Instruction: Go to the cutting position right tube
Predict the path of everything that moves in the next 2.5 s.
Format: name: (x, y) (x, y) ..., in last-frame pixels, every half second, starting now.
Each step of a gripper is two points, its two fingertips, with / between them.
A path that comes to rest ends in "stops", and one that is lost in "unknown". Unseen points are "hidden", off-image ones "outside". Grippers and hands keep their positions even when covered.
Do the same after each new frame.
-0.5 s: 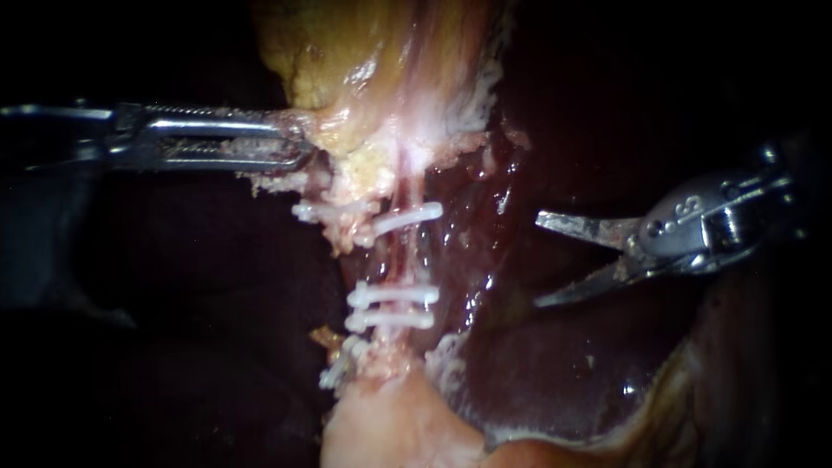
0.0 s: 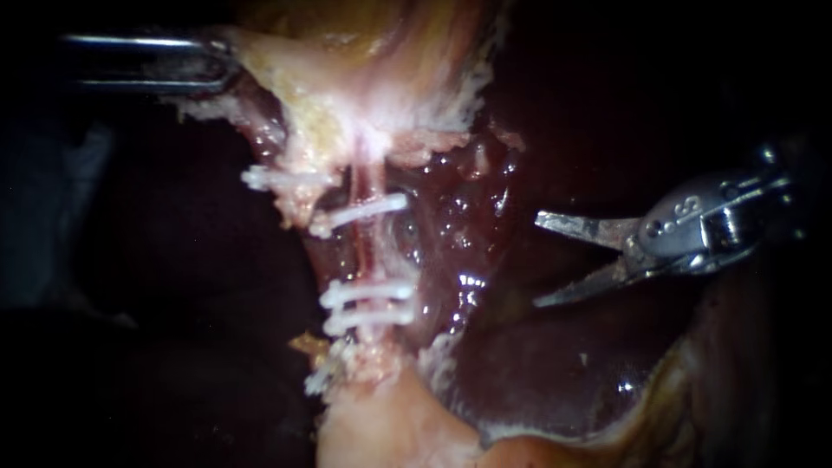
pink tube with white clips: (370, 251) (367, 249) (364, 248) (359, 248) (352, 248) (345, 249)
left gripper: (239, 55)/(235, 81) (232, 51)/(228, 78) (224, 48)/(220, 76) stops
right gripper: (537, 218)/(534, 303) (475, 224)/(472, 303) (413, 229)/(410, 303) (366, 232)/(359, 301) (327, 232)/(316, 298) (289, 233)/(273, 296)

